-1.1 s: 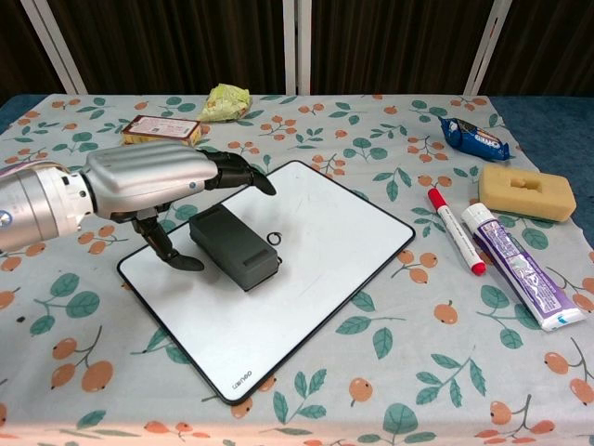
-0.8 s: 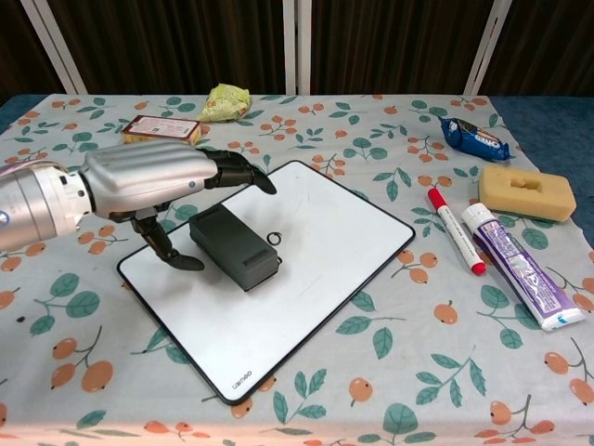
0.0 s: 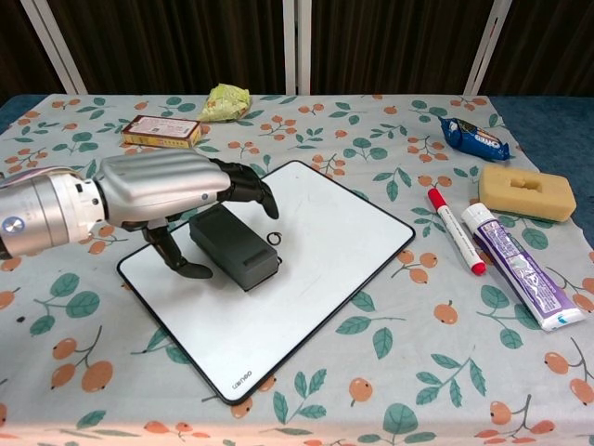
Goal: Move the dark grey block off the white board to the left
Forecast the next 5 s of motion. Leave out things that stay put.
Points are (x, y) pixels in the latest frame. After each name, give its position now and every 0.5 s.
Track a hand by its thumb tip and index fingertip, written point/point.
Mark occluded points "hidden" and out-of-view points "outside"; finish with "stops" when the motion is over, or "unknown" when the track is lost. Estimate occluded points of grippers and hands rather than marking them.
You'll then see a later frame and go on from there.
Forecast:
dark grey block: (234, 247) (234, 247) (234, 247) (237, 245) (258, 240) (266, 255) (252, 251) (266, 235) (268, 229) (259, 237) (200, 267)
silver and black robot hand: (211, 274)/(277, 216) (217, 271)/(267, 230) (221, 267)/(261, 236) (227, 265)/(263, 233) (249, 261)/(284, 227) (257, 276)/(293, 243) (244, 271)/(278, 240) (261, 254)/(292, 223) (265, 248)/(294, 217) (255, 256)/(285, 224) (190, 289)/(229, 256)

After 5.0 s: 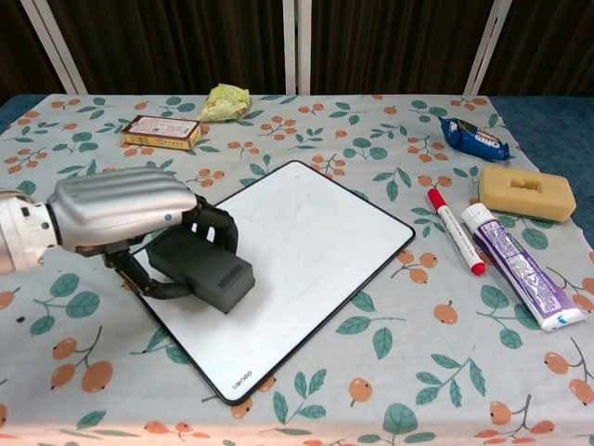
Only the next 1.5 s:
dark grey block: (200, 267) (146, 177) (123, 179) (119, 177)
silver and black robot hand: (190, 289)/(229, 256) (144, 196)/(171, 165) (123, 196)/(147, 165) (97, 194)/(135, 115)

